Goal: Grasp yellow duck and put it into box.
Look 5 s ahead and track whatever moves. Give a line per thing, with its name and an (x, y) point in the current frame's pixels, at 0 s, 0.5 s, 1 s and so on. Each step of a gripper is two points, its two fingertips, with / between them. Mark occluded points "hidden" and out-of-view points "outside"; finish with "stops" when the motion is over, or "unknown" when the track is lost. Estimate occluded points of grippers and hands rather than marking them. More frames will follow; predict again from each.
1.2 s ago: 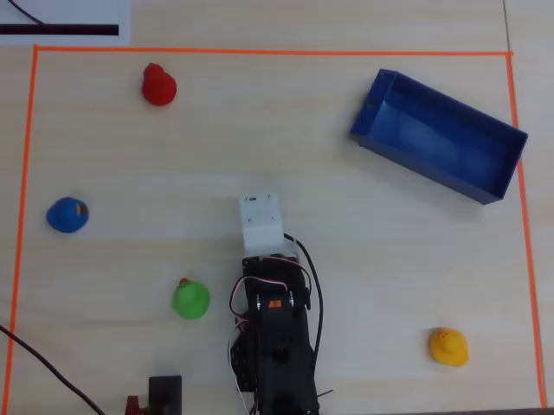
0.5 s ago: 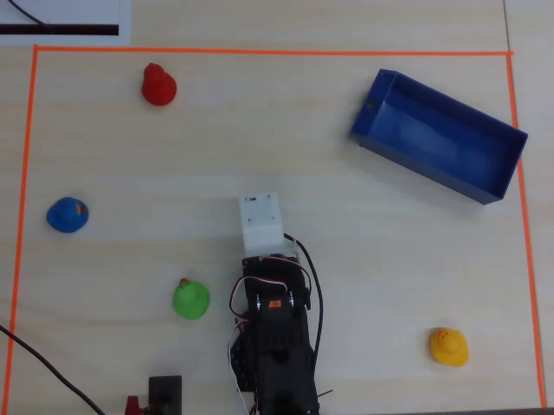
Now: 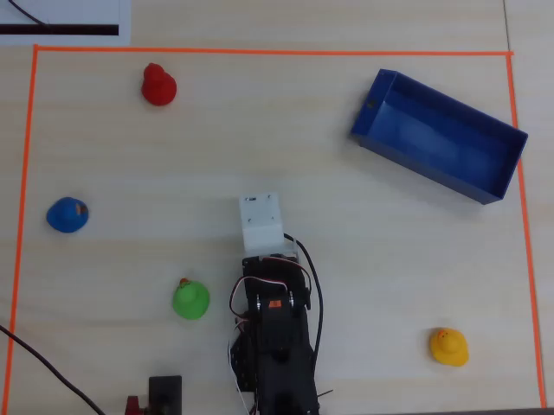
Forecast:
gripper: (268, 257)/(262, 258) (268, 257)/(261, 258) (268, 257)/(260, 258) (285, 209)/(285, 209) (449, 146)/(438, 136) (516, 339)/(511, 298) (437, 394)/(444, 343) (454, 388)/(459, 332) (452, 373)/(455, 320) (451, 382)/(453, 334) (474, 370)/(475, 364)

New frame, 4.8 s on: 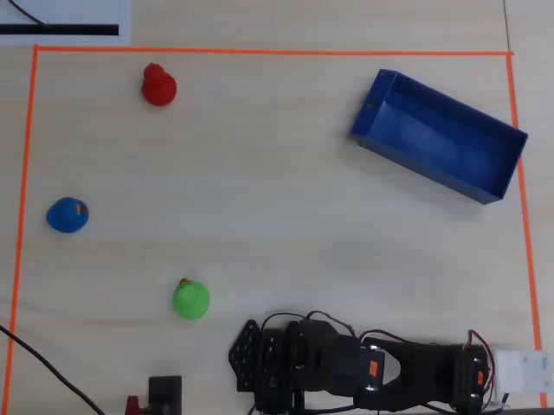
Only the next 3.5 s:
yellow rubber duck: hidden (530, 306) (472, 165) (450, 125) (437, 120) (424, 116) stops
gripper: (460, 376)/(460, 364) (514, 301)/(515, 295) (452, 148)/(449, 142) (447, 129)/(444, 125) (461, 118)/(445, 96) (483, 102)/(482, 99) (306, 159)/(306, 159) (269, 256)/(269, 256)

